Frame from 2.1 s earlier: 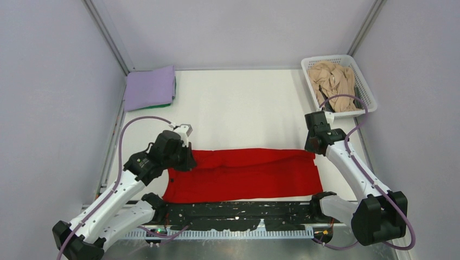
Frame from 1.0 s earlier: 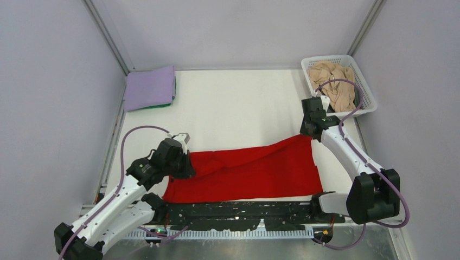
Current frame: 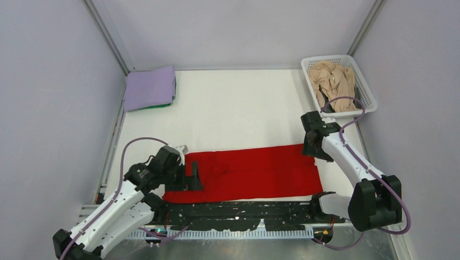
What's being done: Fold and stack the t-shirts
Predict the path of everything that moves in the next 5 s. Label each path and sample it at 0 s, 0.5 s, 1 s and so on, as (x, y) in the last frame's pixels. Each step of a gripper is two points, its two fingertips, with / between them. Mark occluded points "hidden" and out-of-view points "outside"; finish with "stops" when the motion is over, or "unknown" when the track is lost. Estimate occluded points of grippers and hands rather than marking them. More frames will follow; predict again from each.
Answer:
red t-shirt: (244, 174) (244, 174) (244, 174) (245, 172) (247, 164) (251, 142) (239, 137) stops
robot's left gripper: (184, 189)/(202, 187) (203, 168)/(221, 167) (217, 180)/(235, 183) (201, 174)/(219, 172) (205, 149)/(221, 138) (240, 99)/(249, 84) (247, 91)/(253, 75) (224, 63)/(237, 50) (200, 167)/(217, 163) (206, 180)/(211, 179) (213, 183)/(214, 183)
robot's right gripper: (310, 156)/(328, 160) (291, 140)/(311, 146) (289, 144)/(309, 149) (278, 147)/(297, 149) (271, 154)/(289, 155) (247, 163)/(262, 160) (243, 171)/(257, 164) (255, 152)/(272, 151) (260, 175)/(276, 172) (258, 185)/(266, 183) (257, 186)/(261, 186)

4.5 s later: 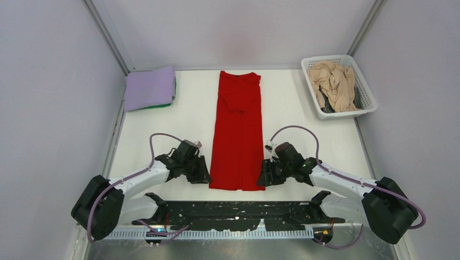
red t-shirt: (239, 132) (239, 134) (239, 134) (238, 123) (239, 117) (239, 114) stops
robot's left gripper: (207, 181)/(211, 180) (214, 184)/(214, 184) (218, 179)/(219, 179) (225, 152)/(225, 152) (222, 131)/(222, 131) (219, 118)/(219, 118) (219, 116)/(219, 115) (206, 122)/(222, 114) (201, 150)/(218, 142) stops
robot's right gripper: (257, 185)/(264, 184) (258, 188)/(261, 187) (258, 183)/(258, 182) (249, 157)/(249, 157) (253, 135)/(254, 135) (254, 123)/(255, 123) (255, 118)/(256, 118) (254, 114)/(269, 117) (252, 136)/(268, 138) (241, 109)/(256, 111) (254, 103)/(270, 106)

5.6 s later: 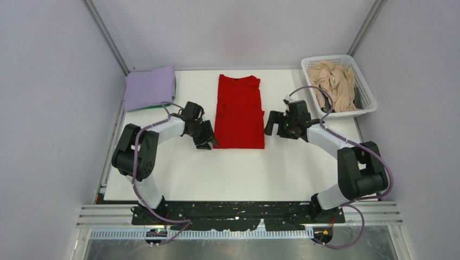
red t-shirt: (239, 113) (239, 113) (237, 117) (234, 127) (232, 133) (232, 128) (233, 127) (233, 127) (233, 127) (234, 127) (236, 134)
robot's left gripper: (211, 148)/(218, 145) (216, 146)/(216, 146) (214, 148)/(215, 148) (203, 164)/(204, 163) (204, 139)/(204, 139) (206, 113)/(206, 113) (209, 109)/(210, 109) (203, 110)/(219, 102) (210, 112)/(225, 104) (214, 111)/(228, 100) (213, 135)/(228, 124)
robot's right gripper: (264, 133)/(281, 135) (258, 151)/(267, 151) (257, 147)/(257, 147) (255, 165)/(255, 165) (255, 136)/(255, 136) (253, 111)/(254, 112) (254, 111)/(254, 111) (247, 106)/(260, 109) (238, 116)/(250, 117) (238, 112)/(251, 115) (241, 125)/(255, 127)

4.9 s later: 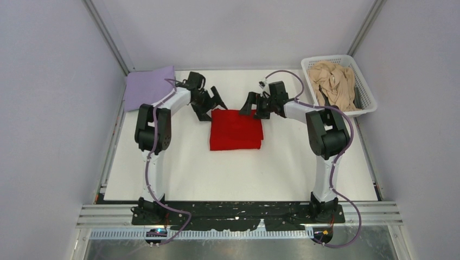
red t-shirt: (236, 130) (236, 144) (236, 144) (237, 145) (237, 145) (236, 145) (207, 123) (187, 105) (171, 84) (169, 75) (158, 78)
robot's left gripper: (214, 120)/(227, 109) (211, 135)/(229, 127) (205, 144)/(224, 139) (220, 142)/(226, 141) (224, 145)/(224, 144) (220, 143)/(221, 143) (197, 114)/(198, 114) (174, 86)/(175, 86) (168, 72)/(169, 72) (163, 62)/(164, 63) (148, 65)/(149, 65)
robot's right gripper: (240, 115)/(252, 118) (244, 130)/(259, 131) (256, 128)/(273, 128) (257, 135)/(273, 135) (236, 161)/(246, 157) (239, 162)/(248, 161) (252, 139)/(268, 134) (263, 135)/(281, 132) (266, 132)/(285, 129) stops

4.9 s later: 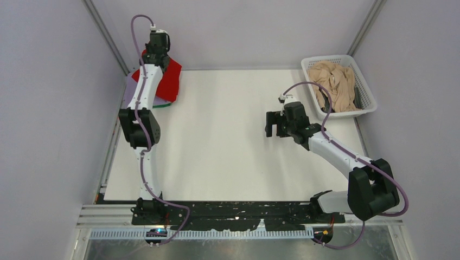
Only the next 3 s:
robot's left gripper: (149, 64)/(150, 64) (140, 70)/(142, 70) (137, 73)/(139, 73) (124, 74)/(144, 70) (153, 86)/(170, 76) (186, 133)/(205, 129) (184, 138)/(203, 134)
robot's right gripper: (266, 130)/(285, 128) (266, 128)/(285, 126) (266, 127)/(285, 126) (266, 126)/(286, 125) (269, 125)/(289, 124) (282, 129)/(301, 132) (289, 135)/(308, 140)

